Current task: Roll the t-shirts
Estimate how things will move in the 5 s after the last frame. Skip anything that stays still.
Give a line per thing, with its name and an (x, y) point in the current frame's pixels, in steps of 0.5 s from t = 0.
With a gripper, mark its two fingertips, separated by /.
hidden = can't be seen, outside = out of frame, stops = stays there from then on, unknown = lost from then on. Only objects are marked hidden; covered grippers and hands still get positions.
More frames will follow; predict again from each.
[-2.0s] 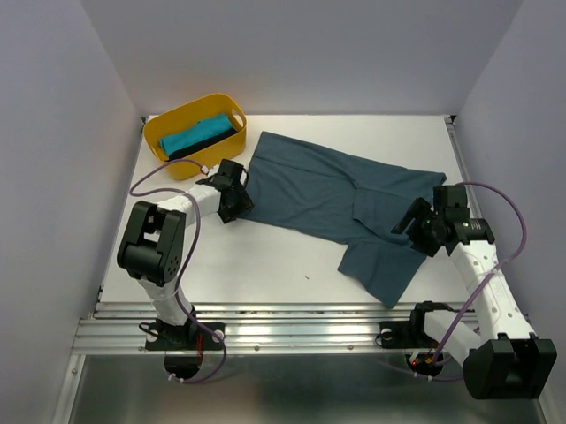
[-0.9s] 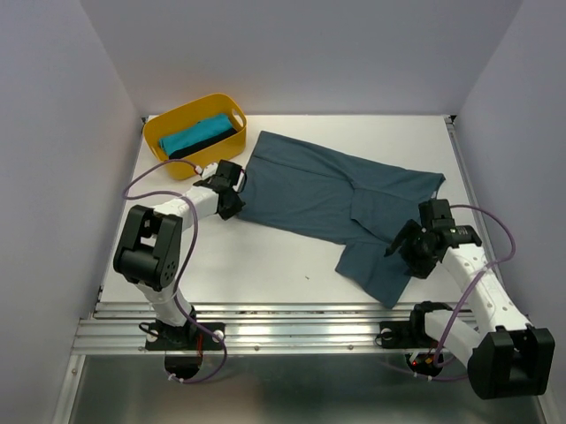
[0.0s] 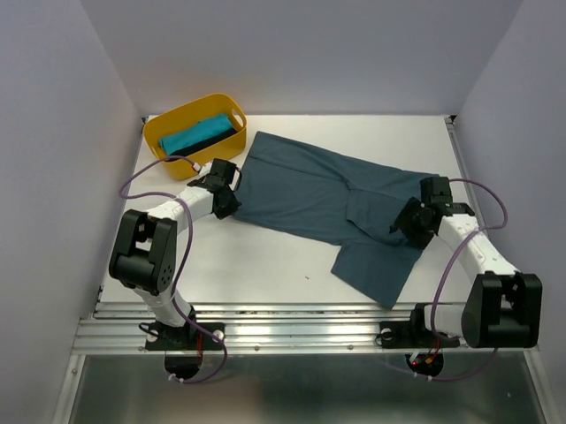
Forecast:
robot's left gripper: (232, 212)/(232, 212) (232, 212)/(232, 212) (232, 213)/(232, 213) (232, 213)/(232, 213) (233, 214)/(233, 214) (233, 213)/(233, 213) (233, 213)/(233, 213) (233, 213)/(233, 213) (232, 213)/(232, 213) (233, 209)/(233, 209) (235, 190)/(235, 190)
robot's right gripper: (392, 231)/(407, 242) (386, 236)/(399, 244) (388, 238)/(389, 239) (396, 236)/(407, 243) (384, 240)/(394, 248) (380, 270)/(390, 280) (383, 277)/(399, 292) (381, 282)/(397, 296) (383, 289)/(390, 295) (387, 282)/(387, 282) (390, 250)/(390, 250)

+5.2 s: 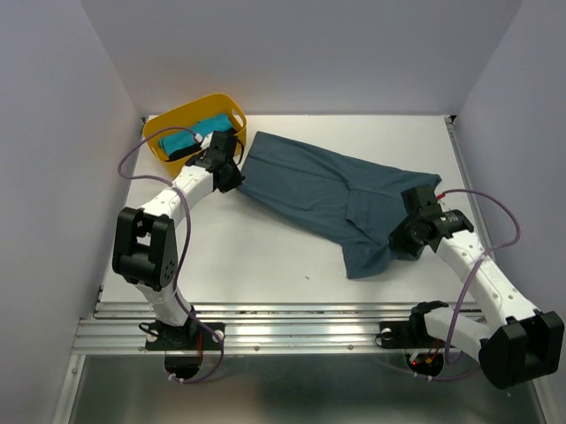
dark blue-grey t-shirt: (345, 199) (342, 193) (340, 188) (339, 184) stops
robot's left gripper: (236, 185)/(236, 185) (236, 177)/(236, 177) (234, 175)/(234, 175) (234, 166)/(234, 166) (235, 169)/(235, 169) (239, 164)/(239, 164) (243, 157)/(243, 157) (242, 158)/(254, 155) (247, 137)/(267, 133) (240, 152)/(260, 148) (239, 153)/(258, 149)
robot's right gripper: (392, 244)/(392, 244) (399, 222)/(399, 222) (404, 207)/(404, 207) (412, 206)/(412, 206) (417, 202)/(417, 202) (418, 199)/(418, 199) (421, 200)/(421, 200) (412, 194)/(427, 204) (391, 215)/(400, 224) (387, 212)/(395, 220) (391, 212)/(391, 212)

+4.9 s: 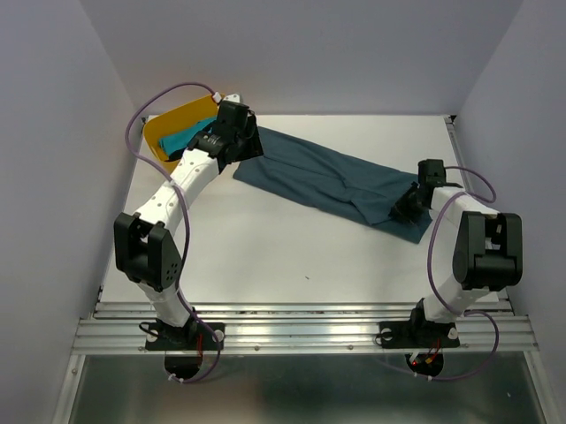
robot's left gripper: (239, 154)/(259, 150) (239, 155)/(258, 150) (242, 165)/(261, 160) (245, 168)/(264, 164) (246, 168)/(265, 164) (246, 170)/(265, 166) (260, 174)/(271, 172) (260, 172)/(270, 171) (256, 176)/(267, 175) (260, 217)/(271, 216) (265, 192)/(281, 192)
robot's right gripper: (389, 214)/(391, 216) (391, 199)/(391, 199) (383, 170)/(388, 178) (376, 188)/(386, 203) (367, 183)/(377, 197) (352, 144)/(360, 158) (382, 169)/(396, 182) (388, 206)/(403, 219) (395, 213)/(410, 227) (395, 178)/(410, 191) (396, 157)/(413, 171)

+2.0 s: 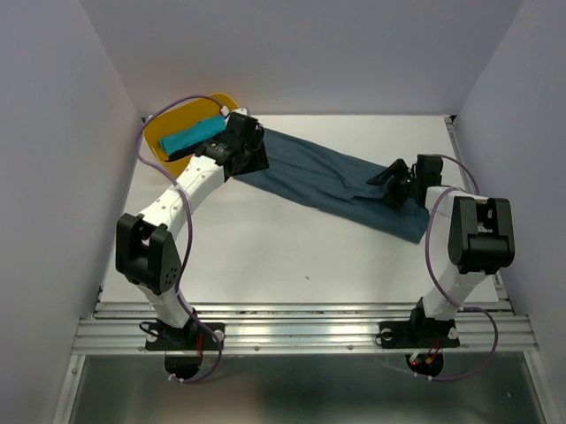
robot's left gripper: (245, 169)/(265, 164) (247, 170)/(266, 167) (261, 174)/(271, 172) (259, 172)/(269, 171) (256, 178)/(267, 176) (261, 220)/(273, 220) (264, 186)/(280, 186) (253, 172)/(267, 172) (251, 184)/(264, 184) (276, 220)/(289, 222) (290, 231)/(307, 234)
robot's right gripper: (367, 181)/(376, 195) (352, 143)/(361, 157) (384, 175)/(398, 188) (389, 208)/(404, 221) (395, 213)/(411, 227) (394, 175)/(409, 187) (397, 156)/(414, 171) (354, 188)/(372, 201) (355, 195)/(374, 209) (375, 187)/(392, 204) (380, 190)/(397, 207)

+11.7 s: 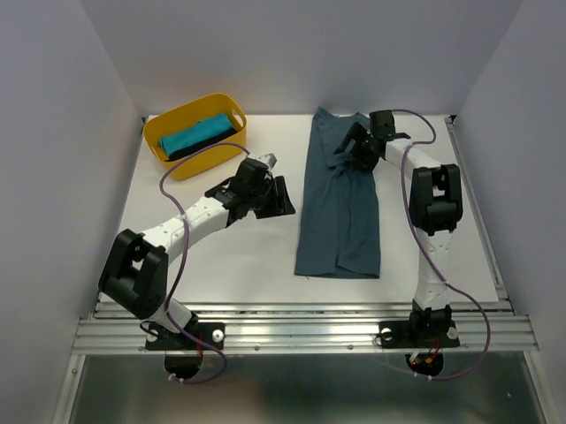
robot's left gripper: (280, 213)/(295, 211) (273, 220)/(287, 218) (279, 252)/(296, 248) (286, 262)/(303, 258) (285, 262)/(303, 258) (286, 262)/(303, 258) (288, 263)/(305, 258) (288, 275)/(303, 271) (291, 276)/(301, 273) (298, 273)/(298, 273) (299, 270)/(299, 270)
robot's right gripper: (335, 153)/(353, 167) (365, 153)/(388, 168) (370, 247)/(387, 265) (371, 268)/(381, 279) (375, 272)/(376, 273) (375, 275)/(375, 275) (375, 279)/(375, 279) (376, 281)/(376, 281) stops

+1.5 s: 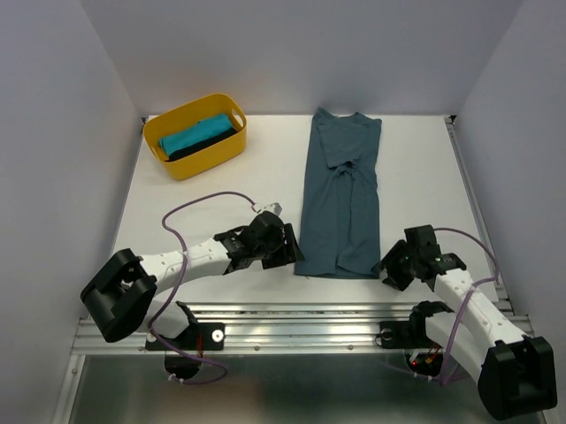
robot's left gripper: (286, 262)/(303, 258) (285, 262)/(303, 258) (286, 262)/(303, 258) (288, 263)/(305, 258) (287, 274)/(303, 271) (290, 276)/(301, 273) (298, 273)/(298, 273) stops
robot's right gripper: (372, 268)/(382, 280) (374, 271)/(376, 273) (375, 274)/(375, 274) (375, 279)/(375, 279) (376, 281)/(376, 281) (376, 281)/(376, 281) (376, 282)/(376, 282) (377, 284)/(377, 284) (378, 286)/(378, 286) (379, 284)/(379, 284) (379, 279)/(379, 279)

